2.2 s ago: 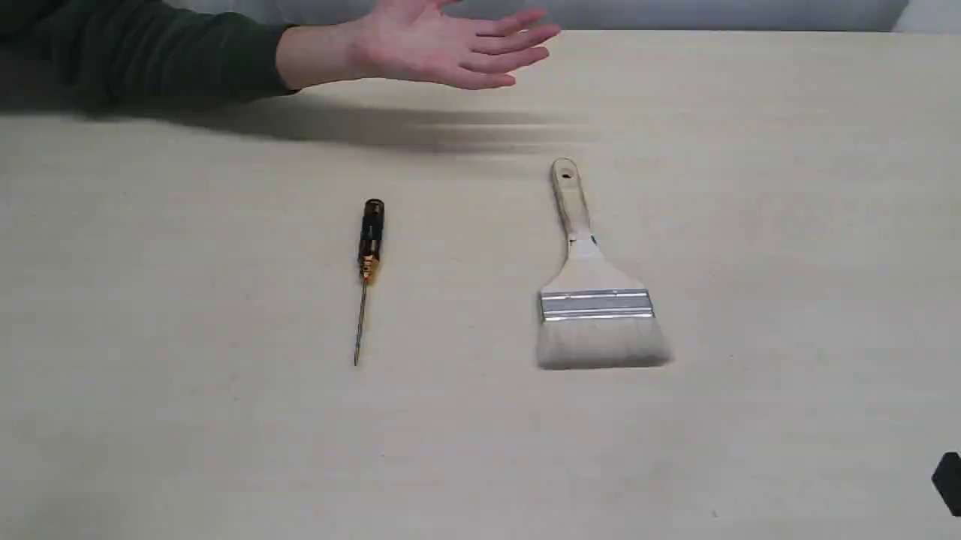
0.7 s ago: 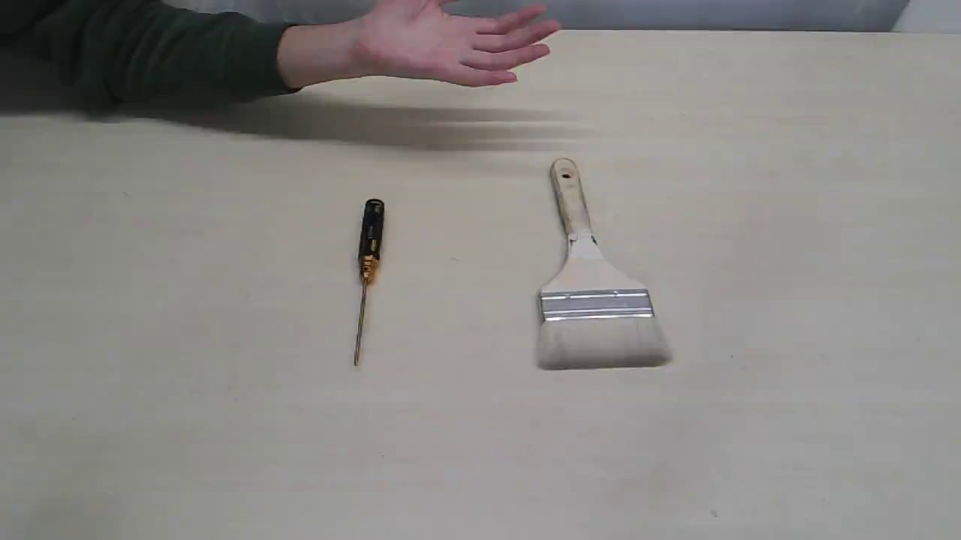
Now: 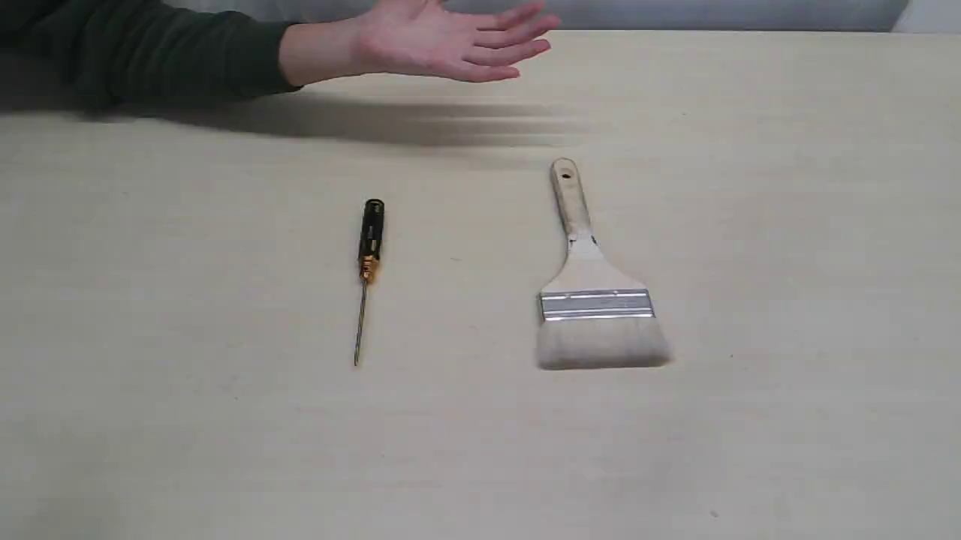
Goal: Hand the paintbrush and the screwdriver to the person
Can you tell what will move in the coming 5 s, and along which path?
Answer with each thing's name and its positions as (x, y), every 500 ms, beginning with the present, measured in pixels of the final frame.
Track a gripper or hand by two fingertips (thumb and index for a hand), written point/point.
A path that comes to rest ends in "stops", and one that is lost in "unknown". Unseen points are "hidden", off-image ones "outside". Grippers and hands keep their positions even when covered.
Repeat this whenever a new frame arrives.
wide paintbrush with wooden handle: (592, 279) (592, 279) (592, 279) (592, 279) (592, 279) (592, 279) (592, 279) (592, 279) (615, 289) (647, 269) (628, 164)
robot's right gripper: outside outside outside (825, 5)/(832, 5) (618, 117)/(637, 112) (564, 188)/(629, 177) (555, 244)/(616, 234) (547, 252)/(604, 245) (572, 254)/(602, 247) (606, 241)/(638, 232) (583, 116)/(620, 107)

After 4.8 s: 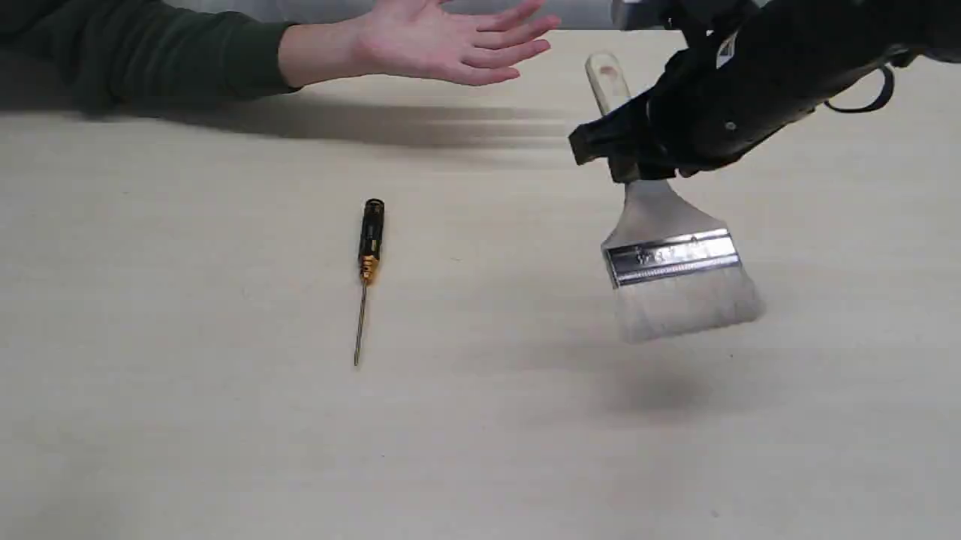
wide paintbrush with wooden handle: (661, 219) (578, 81) (517, 11) (508, 13) (508, 23) (508, 29) (499, 9) hidden hidden hidden hidden
person's hand: (463, 0)/(545, 0) (463, 0)/(543, 5) (459, 0)/(540, 12) (449, 0)/(538, 23) (444, 0)/(536, 30) (452, 0)/(532, 33) (458, 0)/(518, 0) outside outside outside outside
robot's right gripper: (613, 171)/(649, 164) (535, 13)/(573, 5) outside outside outside outside outside (417, 120)/(474, 99) (383, 210)/(435, 190) (352, 234)/(413, 214) (355, 271)/(414, 253)

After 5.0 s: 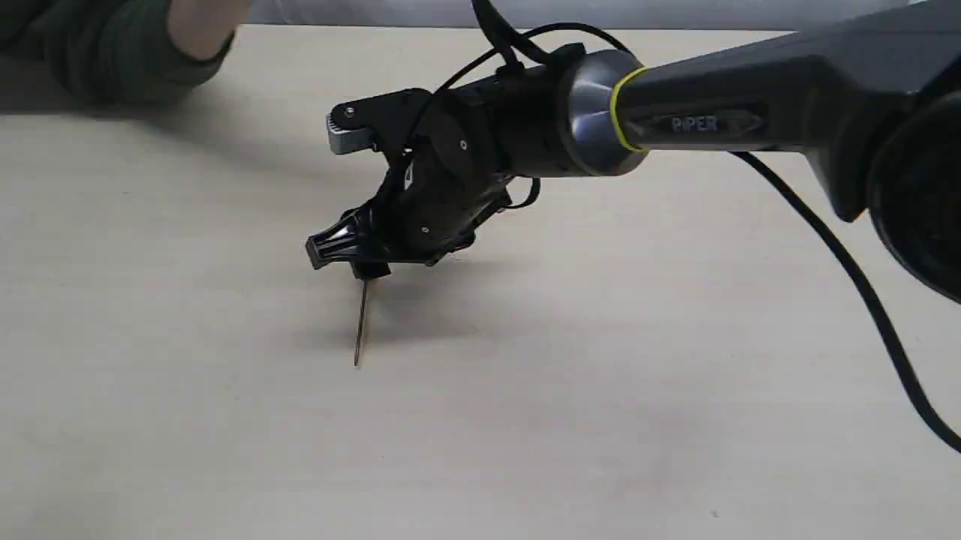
black and gold screwdriver: (368, 268) (368, 268) (371, 268) (389, 246) (417, 146) (443, 66) (459, 67) (476, 67) (466, 67) (459, 37) hidden
person's hand: outside (483, 7)/(549, 62) (481, 6)/(553, 71) (482, 11)/(554, 75) (477, 15)/(552, 74) (472, 18)/(551, 73) (469, 16)/(550, 70) (466, 15)/(550, 67) (459, 15)/(548, 62) (449, 3)/(499, 28) outside
robot's right gripper: (355, 271)/(414, 253) (325, 251)/(386, 235) (350, 269)/(380, 259) (365, 261)/(387, 253) (360, 156)/(385, 145) (428, 40)/(453, 30) (428, 31)/(451, 23) (451, 57)/(471, 49) (443, 45)/(501, 26) (488, 11)/outside (587, 49)/(594, 47)

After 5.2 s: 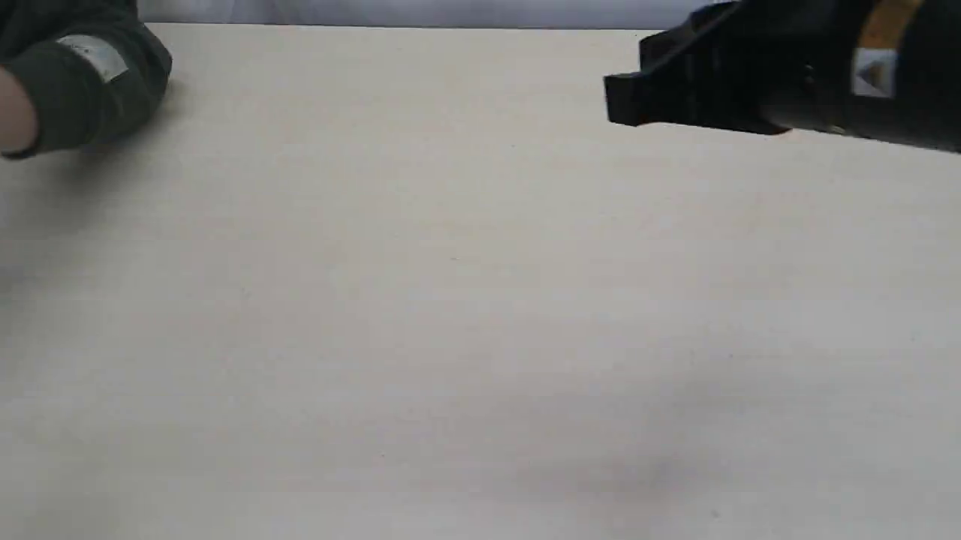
robot's right gripper: (651, 52)/(658, 50) (838, 141)/(844, 138) (930, 258)/(936, 250) (901, 282)/(907, 275) (863, 325)/(869, 321) (862, 327)/(868, 324) (863, 326)/(868, 324) outside outside outside outside

